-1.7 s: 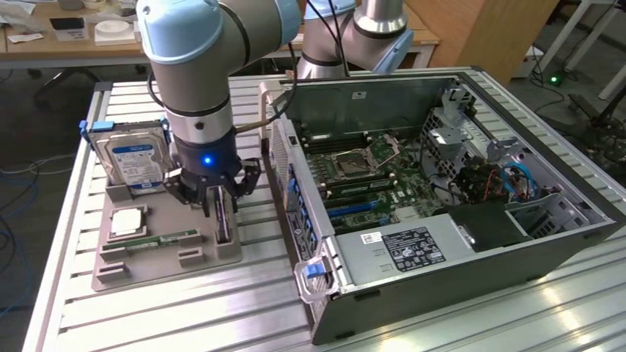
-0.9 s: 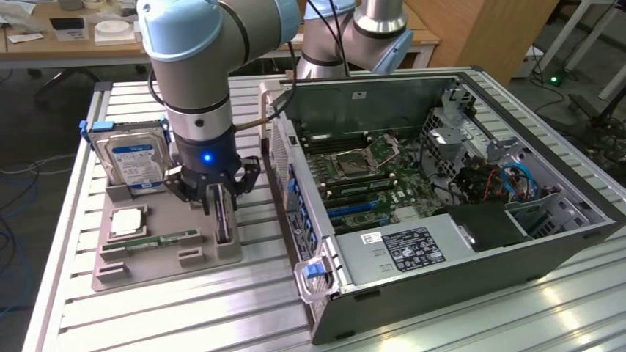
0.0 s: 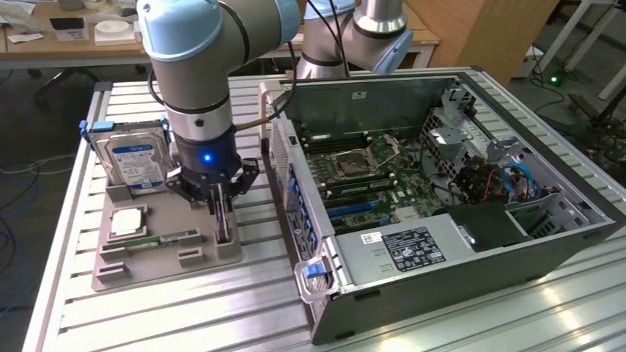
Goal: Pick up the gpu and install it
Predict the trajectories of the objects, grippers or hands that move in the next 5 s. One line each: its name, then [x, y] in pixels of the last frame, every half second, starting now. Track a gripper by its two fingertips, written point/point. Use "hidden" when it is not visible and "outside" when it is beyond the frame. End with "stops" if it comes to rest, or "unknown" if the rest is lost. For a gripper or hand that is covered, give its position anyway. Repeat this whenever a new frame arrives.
slim graphics card: [221, 212] [221, 212] [221, 212] [221, 211] [221, 210] [221, 209] [220, 207] [220, 206] [220, 203] stops
gripper: [229, 209]/[213, 211] [227, 209]/[215, 211] [227, 209]/[215, 211] [227, 209]/[215, 211] [226, 208]/[215, 209] [226, 206]/[215, 208] [226, 204]/[214, 205] [226, 202]/[214, 203] [225, 200]/[214, 201] stops

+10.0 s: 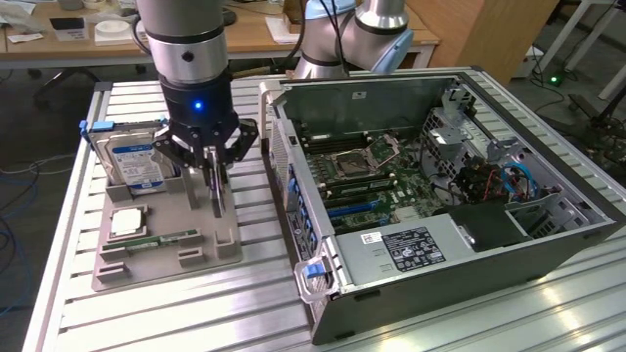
slim graphics card: [215, 183] [215, 186] [215, 186] [215, 186] [215, 184] [215, 183] [214, 181] [214, 180] [214, 178] [213, 174] [212, 169]

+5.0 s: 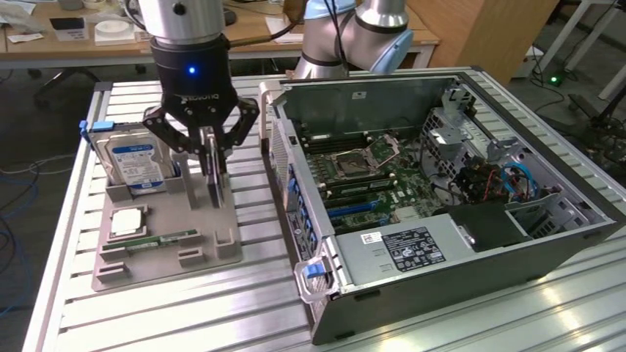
slim graphics card: [212, 169] [212, 164] [210, 159] [209, 154] [208, 150] [208, 147] [208, 145] [207, 142] [207, 138] [206, 133] [206, 128]
gripper: [222, 171]/[207, 172] [221, 164]/[207, 166] [220, 161]/[206, 162] [220, 157]/[205, 159] [219, 153]/[204, 155] [219, 150]/[204, 152] [218, 147]/[203, 149] [218, 144]/[203, 145] [218, 140]/[202, 142] [217, 137]/[202, 138] [216, 132]/[201, 134]

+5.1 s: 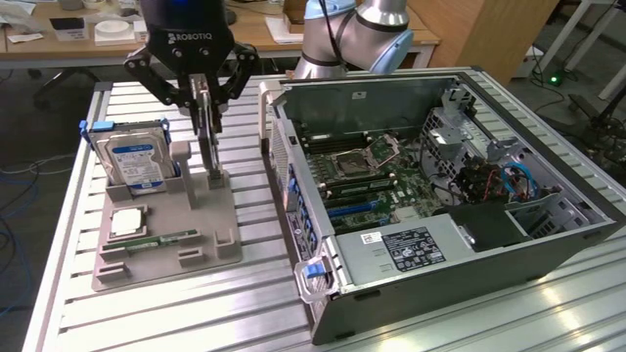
slim graphics card: [205, 127] [204, 121] [203, 113] [202, 108] [202, 102] [202, 99] [202, 98] [203, 97] stops
gripper: [216, 131]/[201, 133] [216, 127]/[200, 129] [215, 120]/[199, 121] [214, 113]/[198, 115] [213, 108]/[197, 109] [213, 106]/[197, 107] stops

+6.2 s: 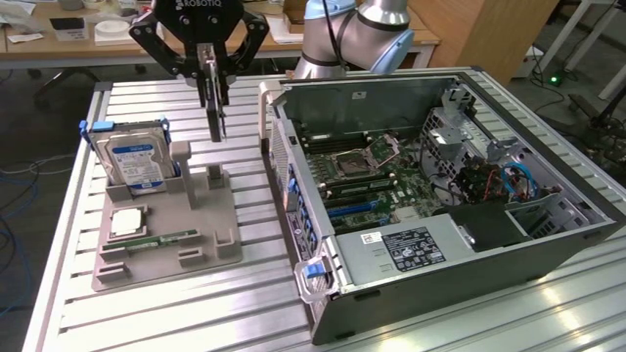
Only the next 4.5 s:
slim graphics card: [212, 96] [215, 95] [218, 95] [222, 95] [225, 95] [229, 94] [233, 94] [237, 93] [240, 93] [243, 93]
gripper: [223, 104]/[207, 105] [225, 103]/[209, 105] [228, 103]/[212, 104] [231, 103]/[215, 104] [234, 103]/[219, 104] [238, 102]/[222, 104] [241, 102]/[225, 103] [244, 102]/[228, 103] [247, 102]/[231, 103] [249, 102]/[234, 103]

